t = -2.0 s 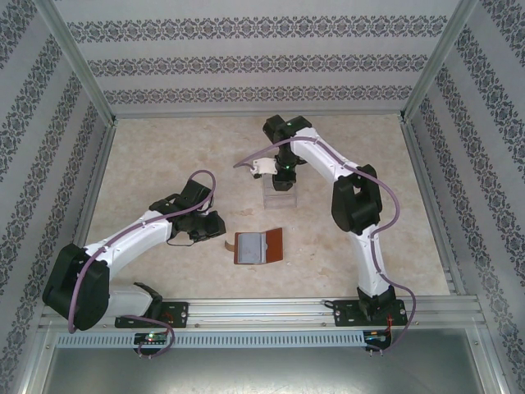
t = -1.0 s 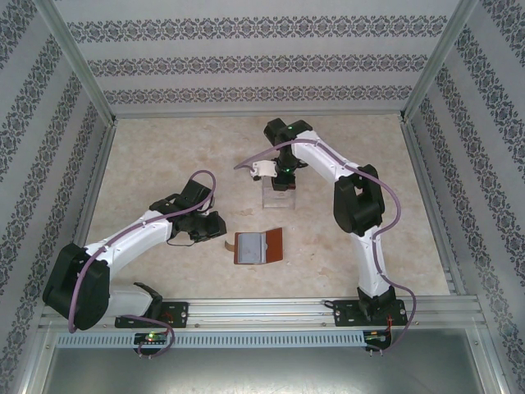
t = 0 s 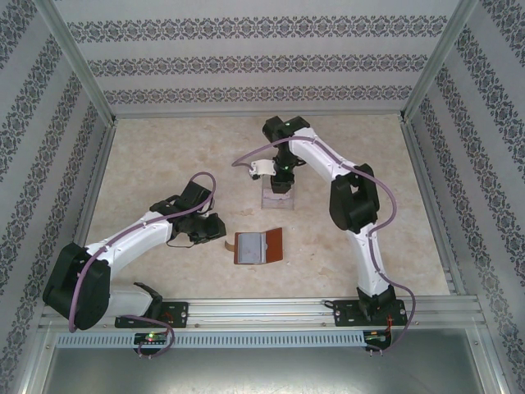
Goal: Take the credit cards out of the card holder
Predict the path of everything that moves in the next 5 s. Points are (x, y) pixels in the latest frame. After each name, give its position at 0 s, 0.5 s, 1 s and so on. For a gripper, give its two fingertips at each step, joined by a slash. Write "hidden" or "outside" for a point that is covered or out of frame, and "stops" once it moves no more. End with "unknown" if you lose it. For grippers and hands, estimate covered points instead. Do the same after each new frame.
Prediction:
robot's left gripper: (219, 235)/(223, 234) (221, 236)/(225, 234) (223, 235)/(227, 234) (237, 231)/(240, 230) (235, 244)/(237, 243) (234, 249)/(235, 249) (234, 249)/(235, 249) (234, 249)/(235, 249) (234, 249)/(235, 249) (235, 247)/(236, 247) (244, 237)/(245, 236)
robot's right gripper: (278, 192)/(277, 186) (278, 192)/(278, 185) (276, 193)/(276, 185) (267, 190)/(272, 184) (263, 220)/(268, 220) (250, 237)/(256, 238) (245, 243)/(257, 244) (250, 243)/(268, 244) (263, 244)/(271, 244) (270, 244)/(280, 242) (276, 243)/(288, 240)

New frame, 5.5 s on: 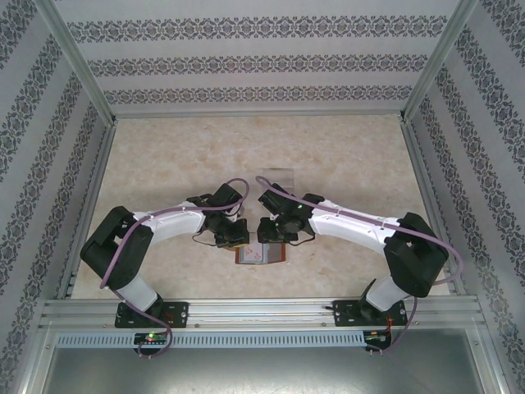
robot's right gripper: (263, 238)/(270, 238) (259, 244)/(263, 246) (259, 244)/(263, 246) (258, 242)/(261, 243) (260, 245)/(266, 246) (258, 241)/(263, 242) (256, 243)/(261, 244) (256, 244)/(260, 245) (252, 243)/(260, 245) (260, 243)/(270, 245) (261, 241)/(268, 243)

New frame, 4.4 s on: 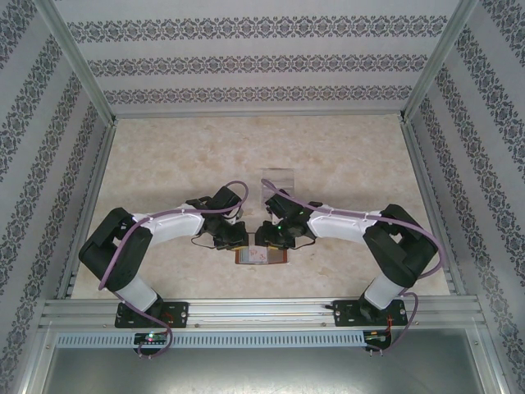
white card with pink print: (258, 249) (258, 249) (258, 249) (258, 249) (263, 247) (273, 247) (270, 247) (269, 248) (272, 243) (279, 220) (280, 199)
robot's left gripper: (244, 246)/(247, 246) (248, 243)/(249, 243) (249, 247)/(250, 247) (249, 247)/(249, 247) (249, 247)/(250, 247) (249, 247)/(250, 247) (249, 247)/(250, 247) (249, 247)/(250, 247) (247, 245)/(248, 245) (241, 234)/(243, 234) (230, 234)/(231, 234)
robot's right gripper: (258, 244)/(268, 246) (262, 241)/(269, 242) (263, 244)/(268, 246) (262, 246)/(264, 247) (271, 244)/(271, 244) (279, 243)/(279, 243) (269, 242)/(271, 243) (269, 245)/(271, 245) (273, 243)/(273, 243) (281, 218)/(281, 218) (287, 203)/(287, 203)

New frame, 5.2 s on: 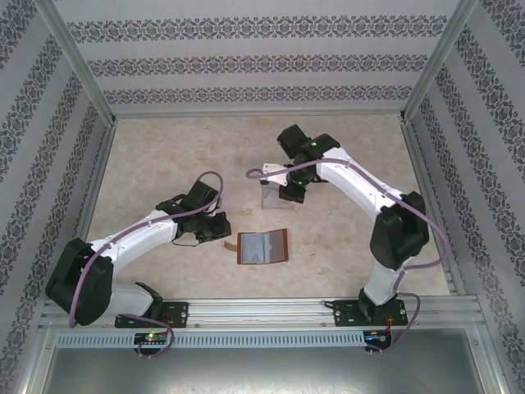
robot's left gripper: (227, 233)/(229, 233) (223, 232)/(225, 231) (222, 231)/(224, 230) (223, 232)/(225, 232) (226, 223)/(228, 222) (227, 215)/(230, 214) (232, 217)/(234, 216) (240, 236)/(242, 236) (235, 249)/(236, 249) stops
robot's right gripper: (284, 196)/(284, 196) (282, 184)/(282, 184) (279, 186)/(279, 186) (280, 192)/(280, 187) (274, 182)/(275, 176) (260, 188)/(262, 180) (264, 182)/(270, 178) (260, 211)/(265, 211) (249, 231)/(255, 231) (248, 242)/(258, 243) (249, 245)/(262, 245)

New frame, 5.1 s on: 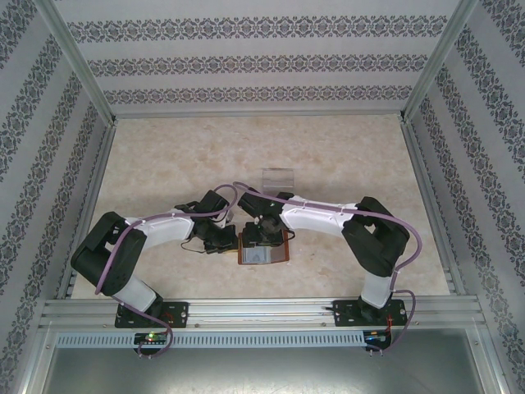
robot's left gripper: (236, 249)/(237, 249) (236, 250)/(237, 249) (236, 249)/(237, 249) (235, 249)/(236, 249) (233, 249)/(234, 249) (236, 239)/(237, 238) (237, 238)/(238, 238) (239, 239)/(240, 238) (241, 241)/(242, 241) (244, 242)/(244, 242) (248, 245)/(248, 245)
robot's right gripper: (249, 245)/(264, 245) (248, 247)/(266, 246) (253, 247)/(266, 245) (260, 242)/(271, 241) (275, 243)/(279, 242) (274, 243)/(276, 243) (272, 244)/(279, 243) (274, 245)/(285, 243) (278, 243)/(288, 242) (261, 234)/(266, 235) (256, 241)/(259, 242)

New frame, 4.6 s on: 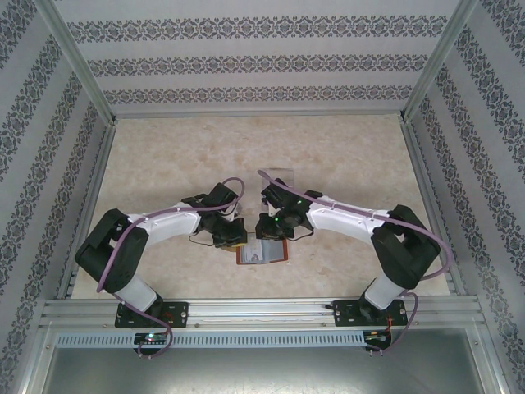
robot's right gripper: (259, 237)/(263, 237) (255, 241)/(259, 242) (257, 242)/(262, 243) (258, 244)/(263, 245) (264, 245)/(269, 246) (260, 242)/(265, 243) (255, 242)/(259, 243) (258, 242)/(263, 243) (262, 239)/(267, 240) (261, 240)/(266, 241) (260, 243)/(264, 244)

